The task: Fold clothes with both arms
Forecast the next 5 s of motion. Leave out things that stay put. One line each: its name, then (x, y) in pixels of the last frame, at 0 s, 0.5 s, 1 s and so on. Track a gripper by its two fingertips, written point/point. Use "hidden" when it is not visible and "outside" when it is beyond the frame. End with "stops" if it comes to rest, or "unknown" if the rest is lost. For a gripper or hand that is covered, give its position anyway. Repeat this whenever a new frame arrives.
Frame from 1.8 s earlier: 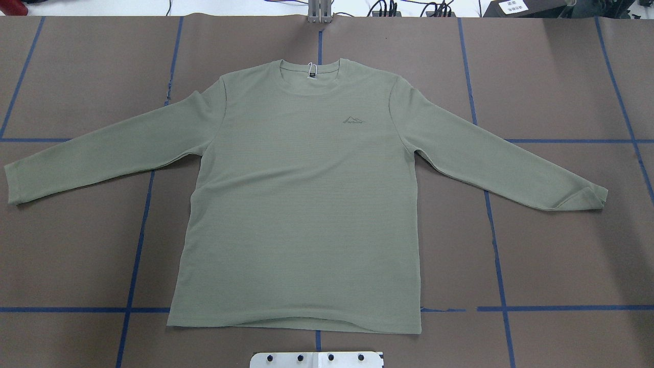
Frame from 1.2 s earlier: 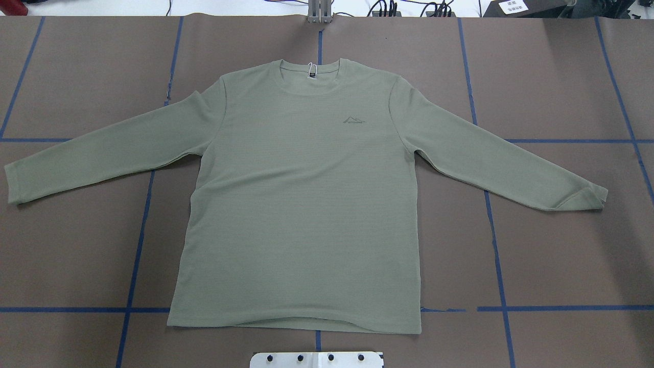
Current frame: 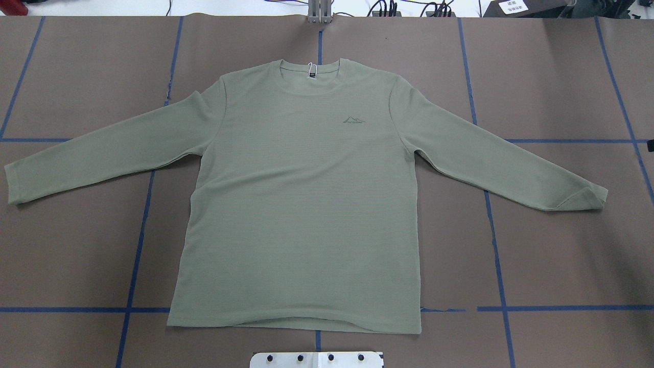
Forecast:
green long-sleeve shirt: (306, 192) (306, 192) (306, 192) (306, 192) (306, 192) (306, 192) (303, 192) (298, 192) (288, 193) (278, 195) (278, 195)
robot's right gripper: (648, 148)/outside (601, 169)/(630, 176) (586, 179)/(614, 188) (578, 187)/(604, 196) (578, 190)/(597, 196) (586, 191)/(588, 191) (574, 180)/(575, 181) (523, 140)/(524, 140) (449, 68)/(451, 68) (352, 28)/(354, 28) (274, 71)/(276, 71)

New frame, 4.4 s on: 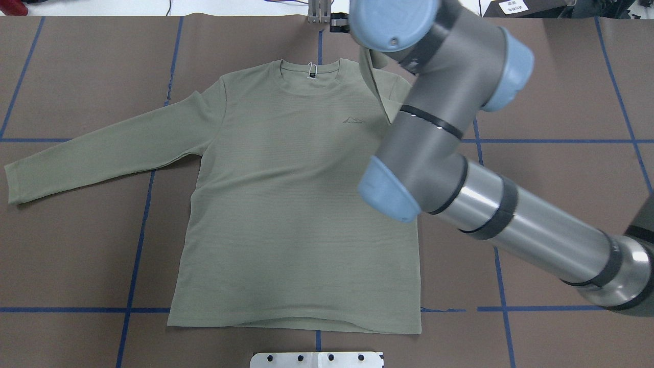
robot's left gripper: outside outside outside outside outside outside outside outside outside outside/(23, 210) outside/(21, 212)
robot's right gripper: (365, 28)/(368, 29) (279, 65)/(281, 65) (247, 99)/(249, 99) (225, 99)/(231, 99) (194, 86)/(233, 91) (236, 54)/(278, 62) (360, 38)/(407, 37) (522, 57)/(569, 49) (555, 69)/(603, 59) (559, 72)/(606, 63) (560, 73)/(607, 63)

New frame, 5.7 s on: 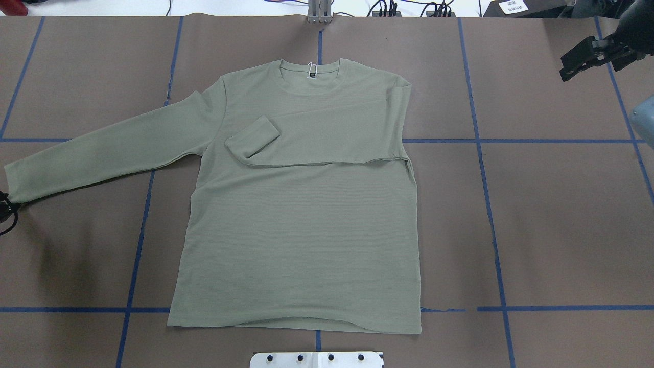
green long-sleeve shirt: (277, 195) (277, 195) (277, 195) (278, 195) (285, 195) (292, 197) (300, 199) stops
robot's left gripper: (5, 197)/(17, 207) (7, 198)/(16, 206) (11, 201)/(12, 202) (20, 192)/(20, 192) (38, 146)/(38, 146) (107, 75)/(108, 75) (251, 78)/(251, 78) (352, 123)/(352, 123) (382, 150)/(382, 150) (377, 152)/(403, 157) (317, 124)/(355, 135)
robot's right gripper: (564, 77)/(612, 67) (565, 79)/(612, 69) (565, 79)/(613, 70) (571, 86)/(618, 76) (606, 93)/(651, 77) (651, 101)/outside outside outside outside outside (600, 82)/(644, 66)

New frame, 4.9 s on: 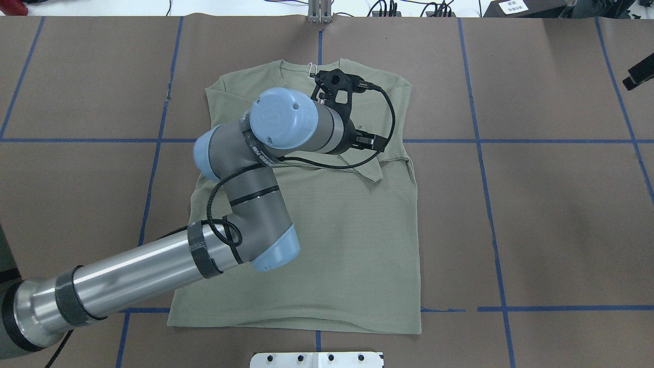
robot's left gripper: (340, 136)/(377, 145) (249, 92)/(287, 107) (162, 77)/(196, 100) (135, 84)/(168, 108) (133, 85)/(166, 108) (133, 85)/(166, 109) stops
robot's right gripper: (628, 86)/outside (526, 83)/(568, 73) (429, 95)/(470, 89) (364, 120)/(395, 118) (338, 141)/(360, 139) (334, 151)/(351, 148) (338, 152)/(352, 150) (346, 151)/(347, 151) (366, 138)/(367, 137) (396, 130)/(396, 129) (387, 131)/(403, 125)

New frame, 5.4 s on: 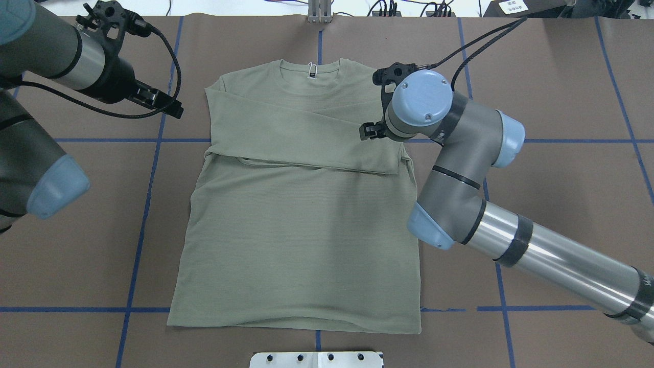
robot's left gripper: (143, 98)/(181, 114) (166, 155)/(205, 162) (178, 236)/(215, 232) (166, 297)/(193, 287) (159, 309)/(183, 300) (170, 312)/(193, 304) (171, 317)/(194, 309) (177, 316)/(191, 311) (185, 312)/(186, 312) (190, 311)/(191, 311) (195, 311)/(196, 311)
robot's right gripper: (374, 136)/(409, 130) (392, 176)/(432, 181) (390, 248)/(429, 262) (379, 287)/(416, 304) (383, 290)/(419, 307) (383, 290)/(420, 307) (384, 290)/(421, 307) (384, 291)/(421, 308) (386, 290)/(423, 307) (403, 289)/(438, 306) (416, 291)/(445, 310)

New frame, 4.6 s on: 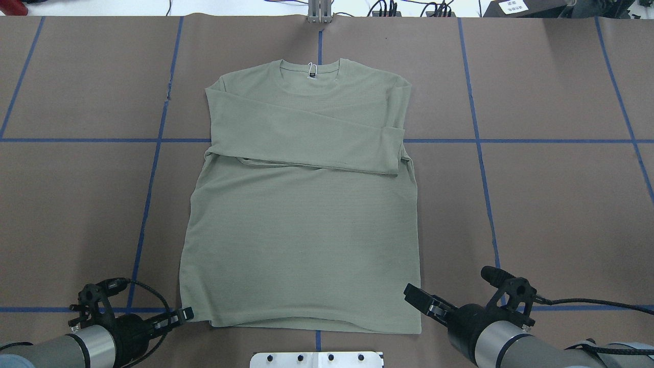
green long-sleeve shirt: (306, 200) (306, 200) (306, 200) (307, 199) (307, 199) (307, 199) (307, 206) (307, 213) (307, 219) (307, 189) (307, 166)
robot's left gripper: (190, 311)/(192, 311) (196, 312)/(198, 311) (199, 312)/(200, 311) (199, 312)/(200, 311) (199, 312)/(200, 311) (199, 312)/(200, 311) (199, 312)/(200, 311) (199, 317)/(201, 317) (181, 331)/(182, 331) (171, 274)/(172, 273) (172, 187)/(173, 187)
robot's right gripper: (406, 289)/(440, 306) (415, 292)/(443, 312) (395, 299)/(423, 319) (397, 305)/(425, 324) (398, 309)/(423, 326) (400, 313)/(425, 329) (404, 316)/(418, 324) (418, 313)/(419, 314) (450, 300)/(451, 300) (445, 242)/(446, 243) (426, 163)/(427, 164)

